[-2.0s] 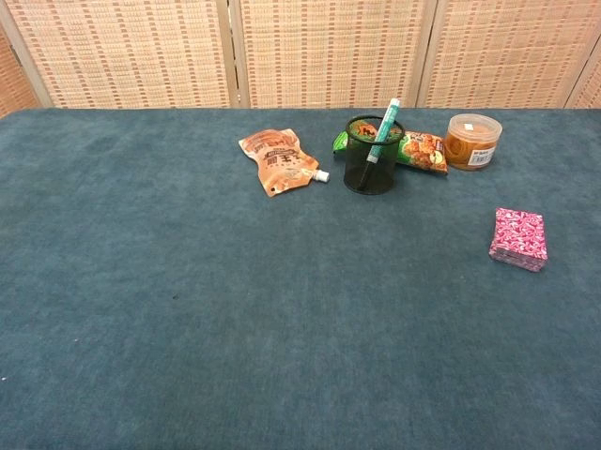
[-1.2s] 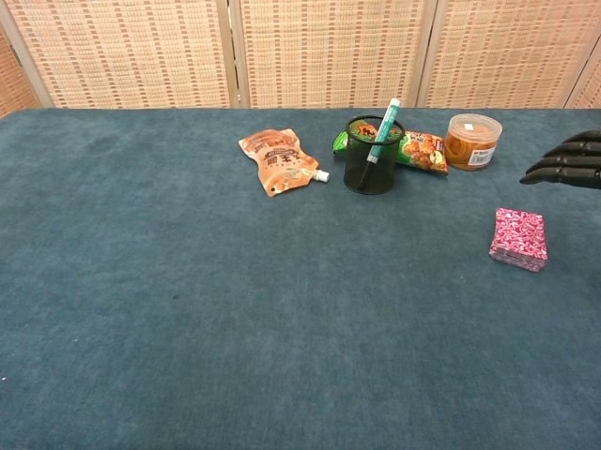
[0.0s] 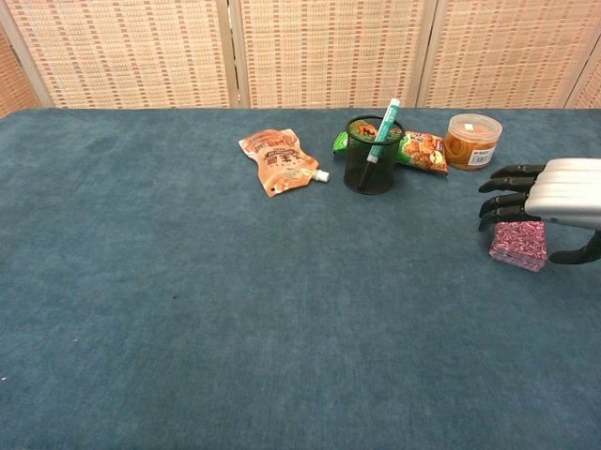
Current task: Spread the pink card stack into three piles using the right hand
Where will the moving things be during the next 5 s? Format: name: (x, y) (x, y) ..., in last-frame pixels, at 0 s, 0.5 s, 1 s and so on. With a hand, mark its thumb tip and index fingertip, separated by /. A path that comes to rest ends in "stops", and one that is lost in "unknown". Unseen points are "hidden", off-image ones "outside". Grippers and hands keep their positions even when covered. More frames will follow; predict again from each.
pink patterned card pile: (519, 234) (519, 234) (521, 234) (522, 236) (520, 235) (519, 229) (512, 237) (503, 294) (495, 306) (489, 307) (489, 307)
right robot hand: (549, 257)/(480, 230) (546, 253)/(483, 231) (547, 250)/(490, 231) (547, 253)/(491, 233) (545, 252)/(489, 232) (544, 245)/(486, 224) (537, 253)/(475, 233) (533, 308)/(466, 290) (532, 308)/(442, 279) (541, 274)/(446, 239) (553, 243)/(467, 213)

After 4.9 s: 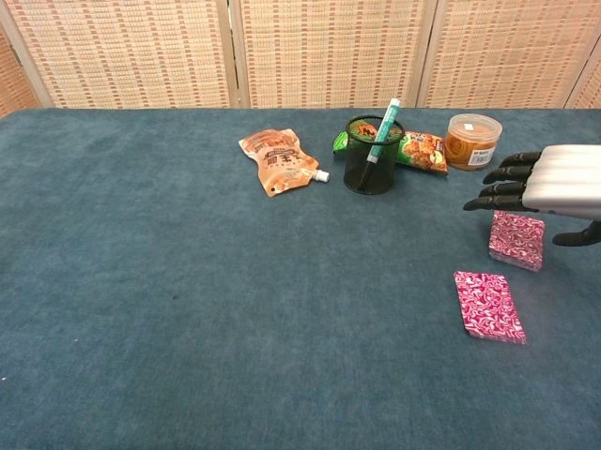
pink patterned card pile: (517, 239) (517, 239) (521, 240) (525, 241) (524, 242) (522, 241) (521, 239) (519, 238) (493, 238) (449, 251) (407, 272)
right robot hand: (553, 240)/(464, 208) (553, 254)/(481, 234) (548, 252)/(486, 234) (549, 251)/(491, 236) (549, 252)/(493, 239) (546, 253)/(489, 238) (545, 251)/(487, 236) (542, 248)/(486, 233) (517, 250)/(460, 234) (473, 263)/(416, 247) (436, 280)/(364, 260)

